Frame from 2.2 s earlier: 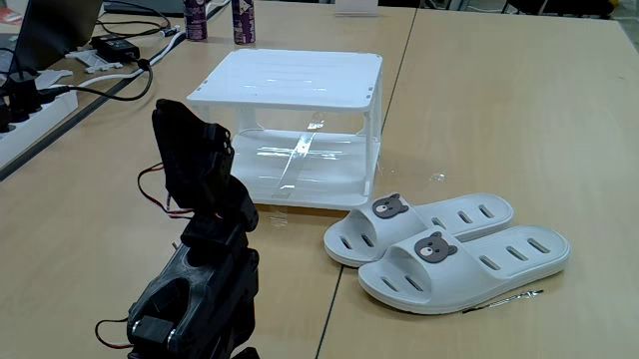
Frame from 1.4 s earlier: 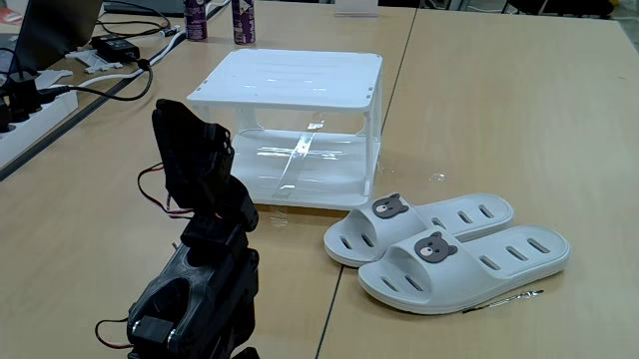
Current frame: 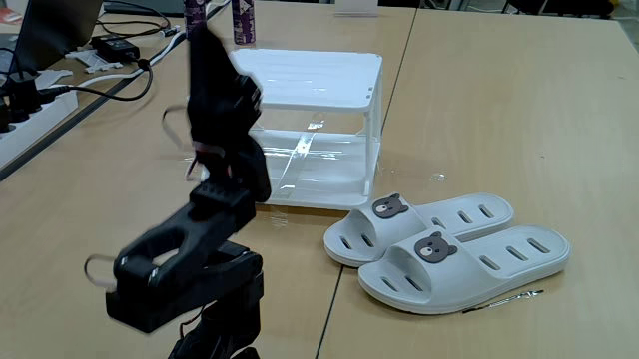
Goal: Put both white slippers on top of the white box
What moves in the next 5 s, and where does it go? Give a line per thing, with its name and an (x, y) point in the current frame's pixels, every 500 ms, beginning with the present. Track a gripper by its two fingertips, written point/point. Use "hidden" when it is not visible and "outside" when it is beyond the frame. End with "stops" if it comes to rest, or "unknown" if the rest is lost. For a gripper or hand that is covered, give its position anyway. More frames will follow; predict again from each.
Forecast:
white slipper with bear: (417, 228) (417, 228) (417, 228) (417, 228) (417, 228) (418, 228) (419, 227) (424, 182) (431, 126) (437, 71) (359, 16)
gripper: (203, 22)/(203, 22) (336, 25)/(336, 25) (341, 152)/(341, 152) (336, 222)/(336, 222) (342, 213)/(337, 227) (364, 198)/(356, 221) (396, 192)/(388, 213) (427, 187)/(423, 199) (431, 152)/(431, 152) (426, 27)/(426, 28) outside

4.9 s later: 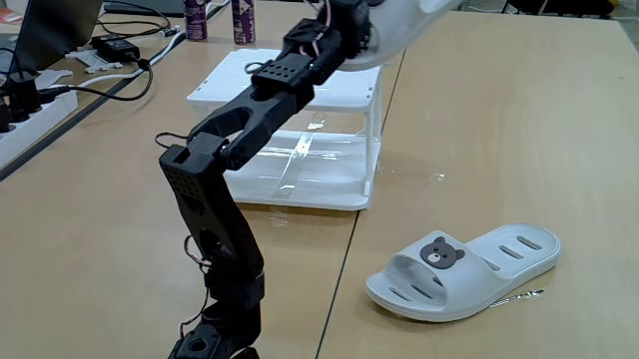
white slipper with bear: (389, 18) (237, 10) (217, 15) (229, 32) (244, 49) (246, 66) stops
gripper: outside outside outside (237, 4)/(237, 5) (250, 9)/(249, 20) (251, 29)/(249, 44) (250, 38)/(248, 54) (246, 43)/(243, 60) (359, 60)/(359, 60) (381, 180)/(381, 180) (389, 225)/(389, 225)

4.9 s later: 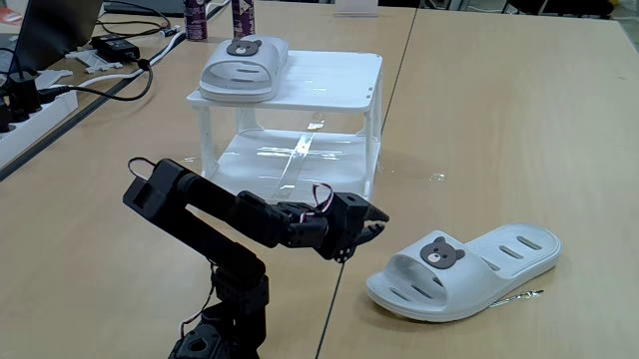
white slipper with bear: (462, 272) (462, 272) (462, 272) (462, 272) (463, 272) (465, 269) (480, 208) (465, 86) (411, 28) (357, 38) (332, 55)
gripper: (389, 219)/(389, 220) (411, 255)/(411, 255) (418, 240)/(406, 261) (428, 239)/(416, 260) (457, 238)/(446, 259) (465, 244)/(459, 255) (485, 189)/(485, 190) (491, 58)/(491, 59) outside (368, 1)/(368, 2) (333, 20)/(333, 20)

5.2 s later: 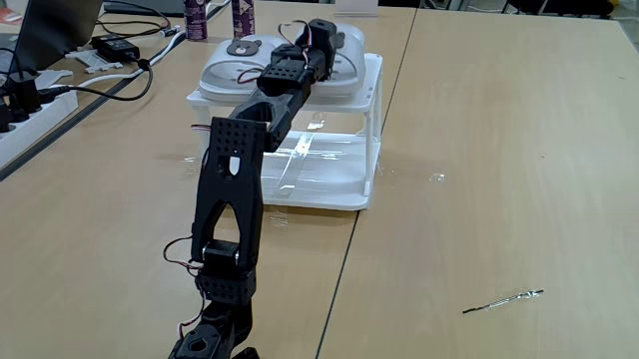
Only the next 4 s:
gripper: (335, 31)/(334, 31) (336, 41)/(335, 41) (337, 42)/(332, 61) (331, 38)/(326, 61) (322, 16)/(319, 32) outside (194, 38)/(194, 38) (163, 105)/(163, 105) (161, 108)/(161, 108)

